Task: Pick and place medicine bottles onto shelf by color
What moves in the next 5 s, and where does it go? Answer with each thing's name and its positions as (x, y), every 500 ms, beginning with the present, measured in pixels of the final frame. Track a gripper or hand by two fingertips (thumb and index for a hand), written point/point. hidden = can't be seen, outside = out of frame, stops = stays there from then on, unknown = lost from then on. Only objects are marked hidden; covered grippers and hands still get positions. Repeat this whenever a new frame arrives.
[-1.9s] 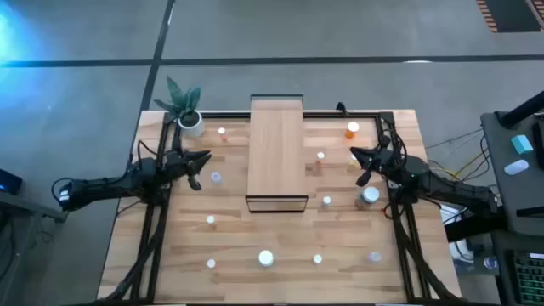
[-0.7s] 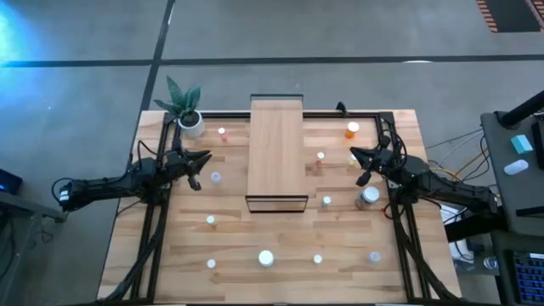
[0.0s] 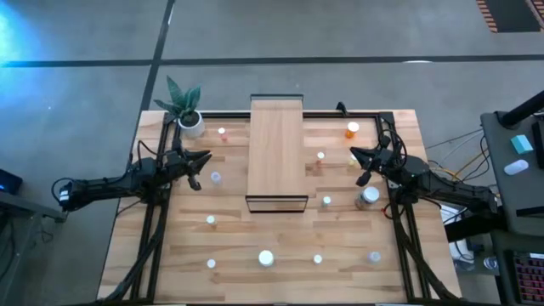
robot's right gripper: (347, 151)/(347, 151) (348, 149)/(348, 149) (354, 139)/(354, 139) (346, 134)/(346, 134) (333, 153)/(339, 145) (322, 162)/(327, 151) (318, 157)/(325, 148) (315, 159)/(321, 151) (313, 155)/(316, 144) (309, 151)/(310, 141) (312, 150)/(313, 146)

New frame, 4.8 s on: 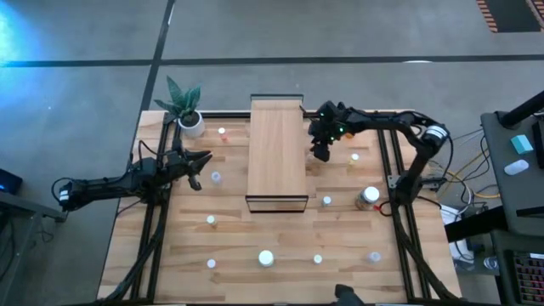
small orange bottle with white cap: (312, 154) (315, 155) (319, 157) (321, 158) (320, 159) (320, 159) hidden (326, 129) (304, 119) (268, 102) (261, 104)
robot's right gripper: (309, 149)/(310, 143) (323, 148)/(324, 145) (324, 155)/(324, 142) (322, 161)/(319, 150) (320, 162)/(316, 151) (321, 164)/(319, 154) (322, 163)/(322, 157) (322, 151)/(324, 146) (296, 112)/(298, 107) (265, 100)/(267, 95) (259, 101)/(261, 96)

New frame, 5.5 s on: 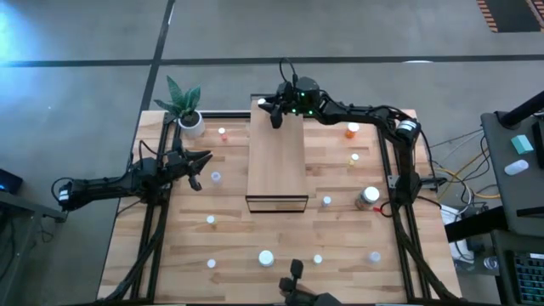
small orange bottle with white cap: (262, 105) (261, 108) (260, 111) (259, 112) (259, 112) (259, 112) (259, 112) (258, 109) (262, 107) (268, 115) (269, 122)
hand on the right: outside outside outside (311, 297)/(309, 286) (304, 296)/(302, 285) (296, 293)/(296, 284) (295, 293)/(295, 284) (301, 296)/(300, 286) (315, 301)/(313, 292) outside outside
robot's left gripper: (213, 155)/(214, 157) (213, 155)/(214, 157) (213, 155)/(214, 157) (213, 155)/(214, 157) (213, 155)/(214, 157) (213, 155)/(214, 157) (213, 155)/(214, 157) (213, 155)/(214, 157) (213, 155)/(214, 157) (209, 149)/(210, 151) (210, 142)/(211, 146)
robot's right gripper: (259, 103)/(262, 98) (260, 106)/(263, 100) (266, 109)/(269, 103) (268, 104)/(272, 94) (263, 113)/(266, 101) (261, 116)/(263, 105) (263, 116)/(264, 110) (262, 112)/(263, 108) (272, 116)/(272, 112) (275, 118)/(276, 114) (273, 127)/(273, 122)

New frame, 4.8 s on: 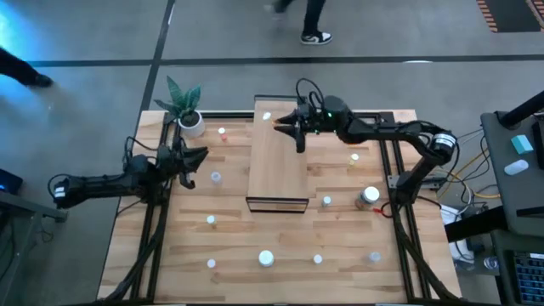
small orange bottle with white cap: (271, 120) (267, 124) (265, 129) (265, 132) (264, 133) (260, 125) (261, 111) (264, 106) (264, 109) stops
robot's left gripper: (211, 150)/(212, 152) (228, 130)/(233, 141) (258, 117)/(261, 130) (265, 122)/(268, 136) (269, 127)/(270, 133) (266, 123)/(267, 129) (264, 101)/(266, 105) (269, 102)/(271, 105) (267, 104)/(269, 108) stops
robot's right gripper: (275, 125)/(275, 121) (270, 129)/(270, 124) (268, 134)/(268, 128) (269, 136)/(268, 131) (269, 137)/(268, 131) (269, 142)/(267, 129) (293, 131)/(295, 121) (299, 127)/(299, 125) stops

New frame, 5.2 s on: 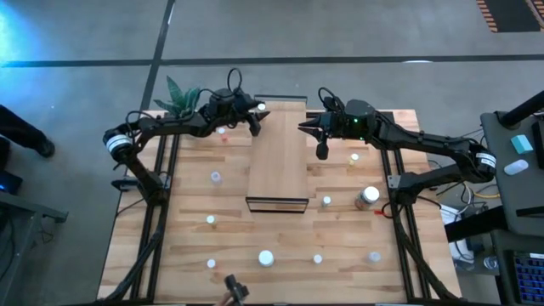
robot's left gripper: (264, 103)/(268, 111) (254, 97)/(259, 107) (243, 135)/(245, 142) (232, 163)/(232, 164) stops
robot's right gripper: (298, 126)/(299, 125) (299, 126)/(299, 125) (302, 119)/(303, 117) (326, 125)/(333, 117) (340, 130)/(354, 125) (345, 128)/(359, 126) (344, 124)/(355, 123) (345, 121)/(355, 119) (321, 97)/(330, 93) (285, 99)/(291, 92) (284, 109)/(290, 101)

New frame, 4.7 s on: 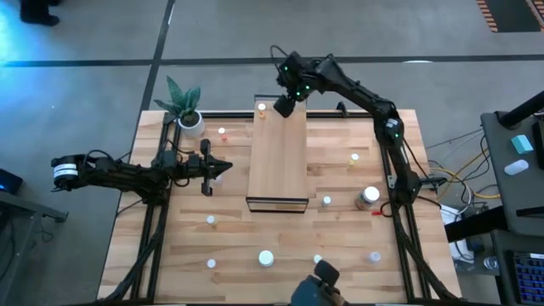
robot's right gripper: (283, 104)/(289, 97) (285, 109)/(290, 101) (285, 113)/(291, 101) (307, 98)/(314, 87) (308, 133)/(309, 133) (302, 196)/(302, 195) (299, 209)/(299, 209) (303, 200)/(303, 200) (301, 204)/(301, 204) (312, 208)/(312, 208) (356, 196)/(358, 195)

